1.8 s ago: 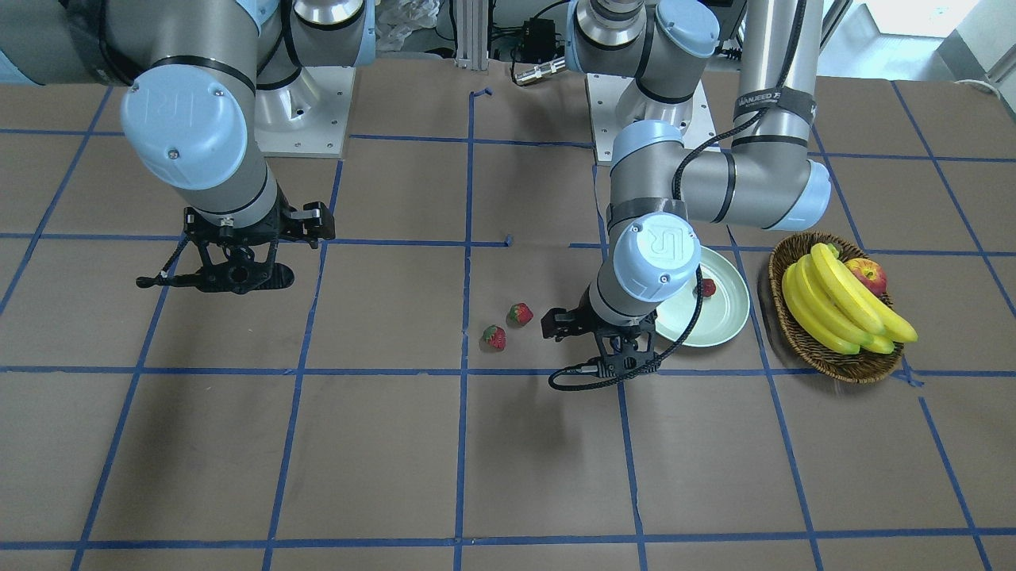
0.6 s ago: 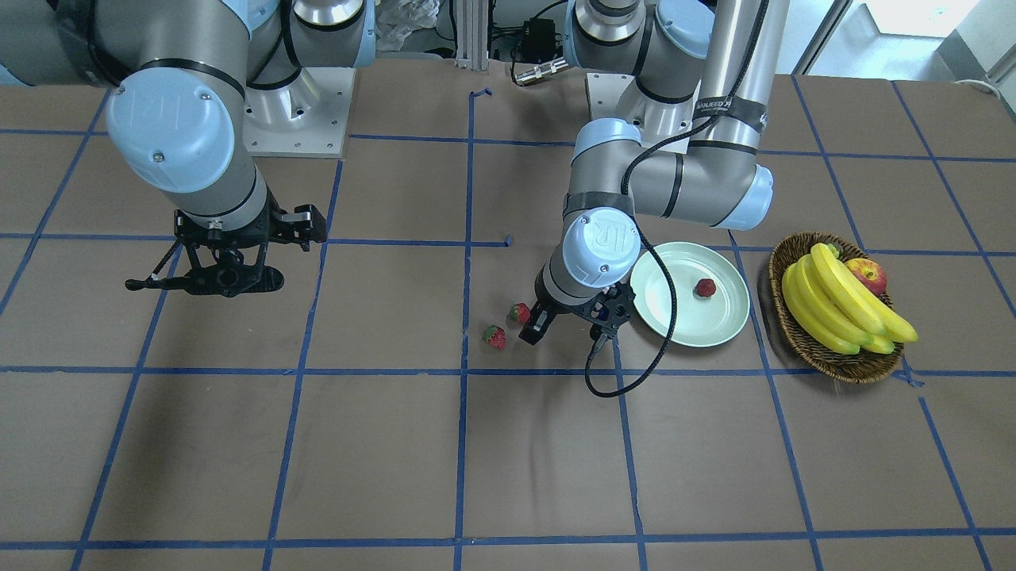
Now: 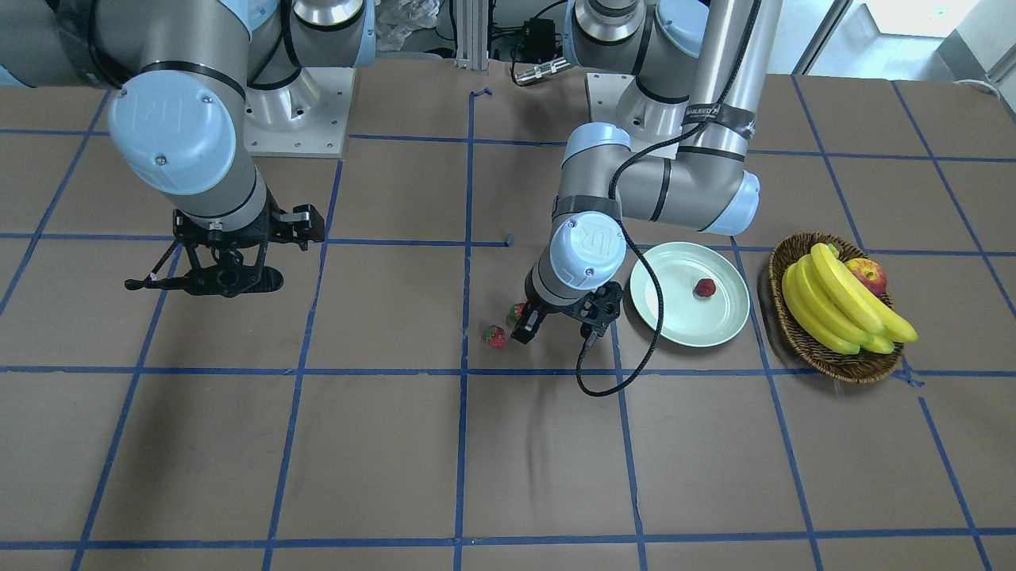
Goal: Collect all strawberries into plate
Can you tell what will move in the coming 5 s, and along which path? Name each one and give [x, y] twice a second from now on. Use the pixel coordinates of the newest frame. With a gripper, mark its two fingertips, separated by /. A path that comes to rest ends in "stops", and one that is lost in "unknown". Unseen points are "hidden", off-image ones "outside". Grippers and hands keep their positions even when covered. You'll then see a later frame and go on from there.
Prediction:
red strawberry: [521, 314] hidden hidden hidden hidden hidden hidden hidden hidden hidden [657, 312]
robot's left gripper: [546, 281]/[523, 326] [539, 284]/[515, 328] [531, 297]/[518, 321] [539, 303]/[528, 319] [600, 308]/[585, 322] [673, 314]/[654, 322] [706, 299]/[685, 304] [720, 297]/[666, 304] [676, 312]/[618, 317] [606, 313]/[554, 332] [560, 319]/[515, 348]

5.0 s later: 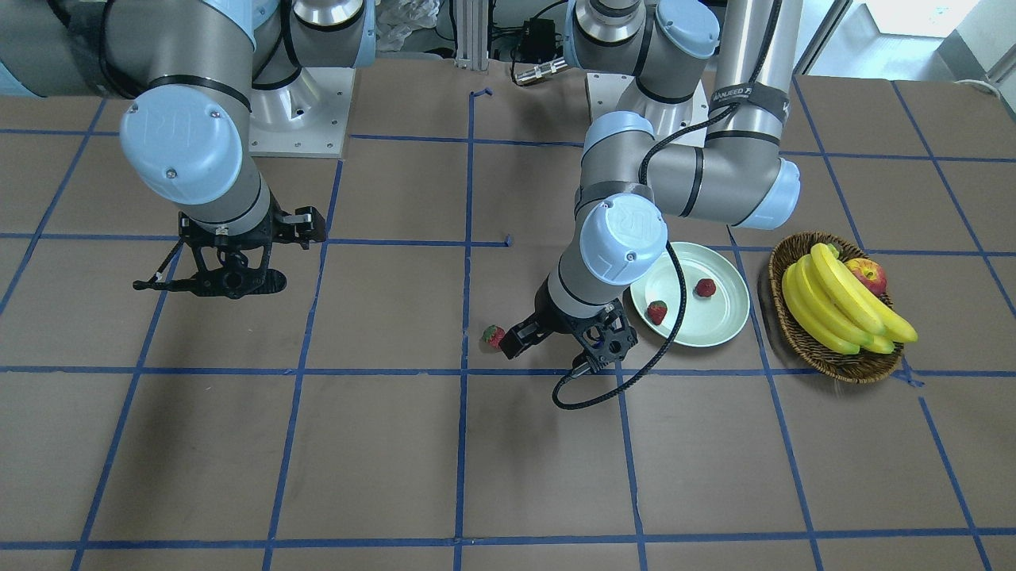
red strawberry: [495, 338] hidden hidden hidden hidden hidden [636, 325] [684, 306] [681, 271] [674, 258] [672, 260]
robot's left gripper: [559, 319]/[514, 349] [527, 321]/[485, 352] [516, 323]/[479, 351] [509, 326]/[479, 349] [502, 334]/[487, 344] [557, 333]/[539, 340] [648, 319]/[628, 320] [699, 301]/[680, 298] [717, 292]/[682, 286] [733, 296]/[677, 286] [785, 294]/[716, 286]
robot's right gripper: [303, 244]/[232, 248] [304, 244]/[233, 248] [304, 243]/[234, 247] [304, 244]/[234, 247] [303, 244]/[233, 247] [302, 245]/[231, 250] [303, 247]/[232, 252] [303, 248]/[233, 253] [295, 248]/[224, 252] [290, 249]/[217, 252] [268, 241]/[190, 241]

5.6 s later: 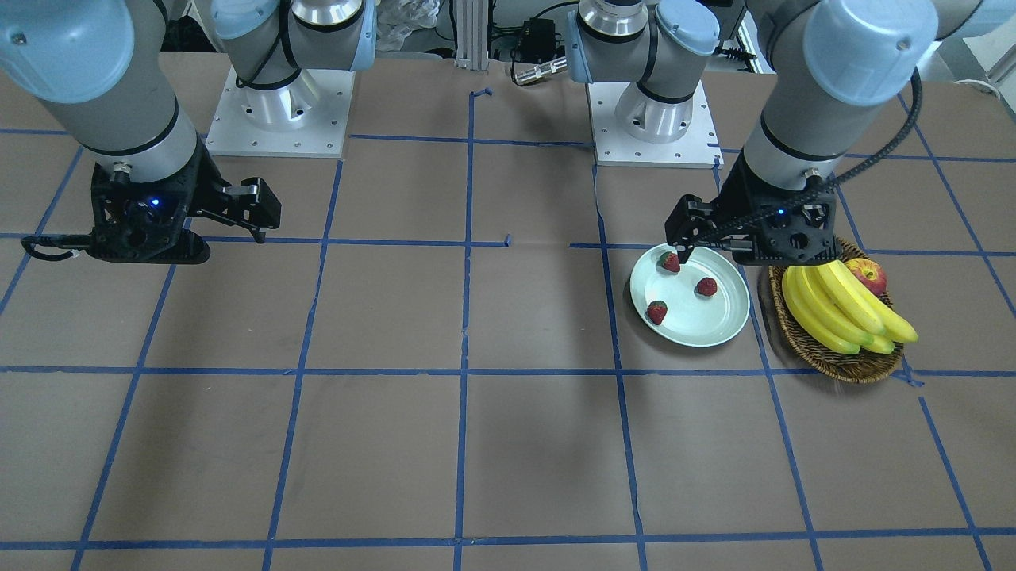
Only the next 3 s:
robot's left gripper: [757, 258]/[685, 259] [735, 240]/[662, 242] [727, 233]/[655, 233] [725, 227]/[652, 226] [713, 228]/[641, 224] [722, 221]/[648, 217] [719, 217]/[646, 212]
robot's right gripper: [259, 238]/[176, 237] [258, 240]/[175, 238] [269, 234]/[186, 234] [295, 186]/[210, 187] [303, 178]/[219, 178] [304, 192]/[221, 193] [309, 203]/[225, 204]

